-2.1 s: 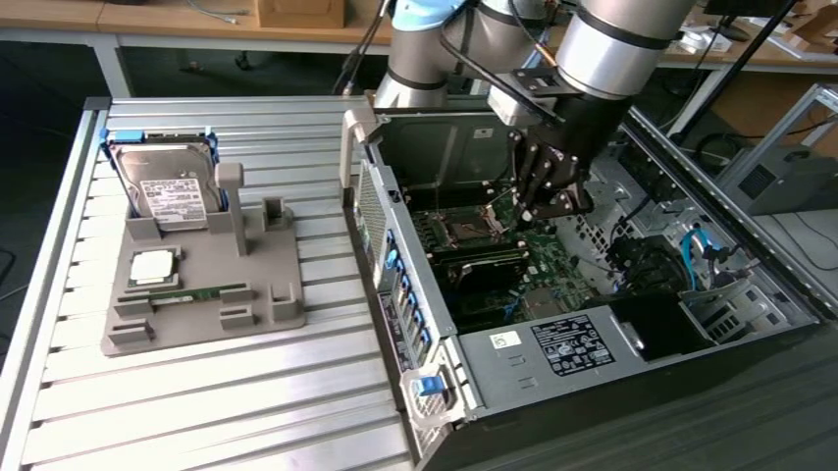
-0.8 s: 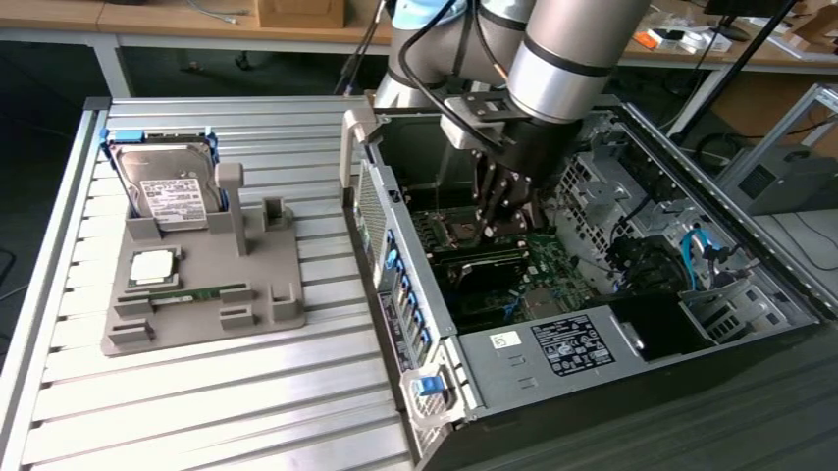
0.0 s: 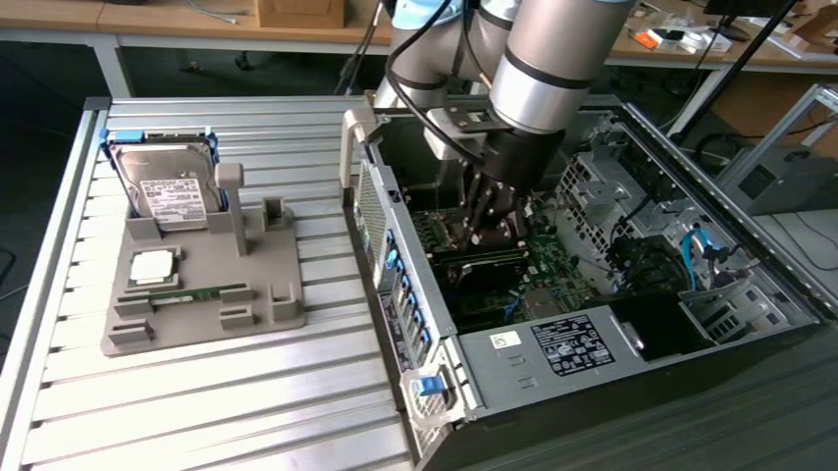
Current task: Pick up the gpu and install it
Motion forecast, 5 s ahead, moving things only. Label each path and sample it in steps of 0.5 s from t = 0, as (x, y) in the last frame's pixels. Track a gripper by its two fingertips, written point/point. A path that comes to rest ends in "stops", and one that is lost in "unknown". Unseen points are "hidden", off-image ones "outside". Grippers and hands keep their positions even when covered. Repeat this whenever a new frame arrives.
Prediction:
gripper: (468, 247)/(468, 247) (462, 251)/(462, 251) (459, 252)/(459, 253) (459, 253)/(459, 253) (457, 253)/(458, 254) (454, 254)/(454, 254) (450, 255)/(450, 256) stops

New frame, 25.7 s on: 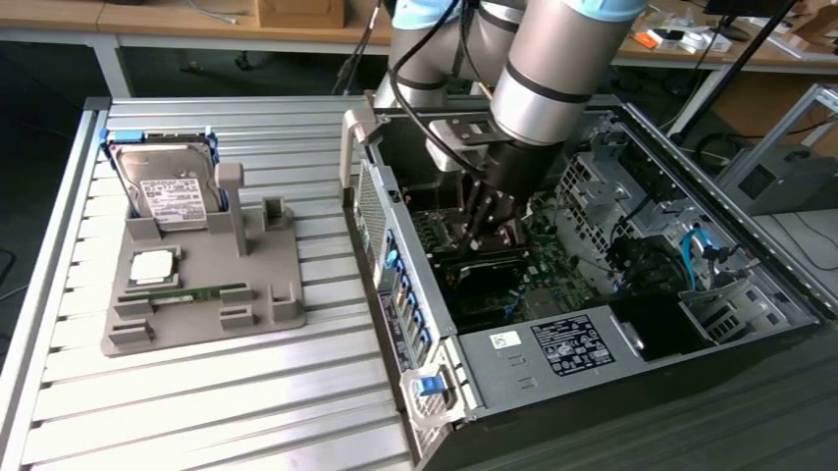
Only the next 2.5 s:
gripper: (467, 252)/(468, 252) (484, 249)/(484, 249) (499, 247)/(500, 247) (516, 244)/(516, 245) (531, 242)/(531, 243) (539, 240)/(540, 240)

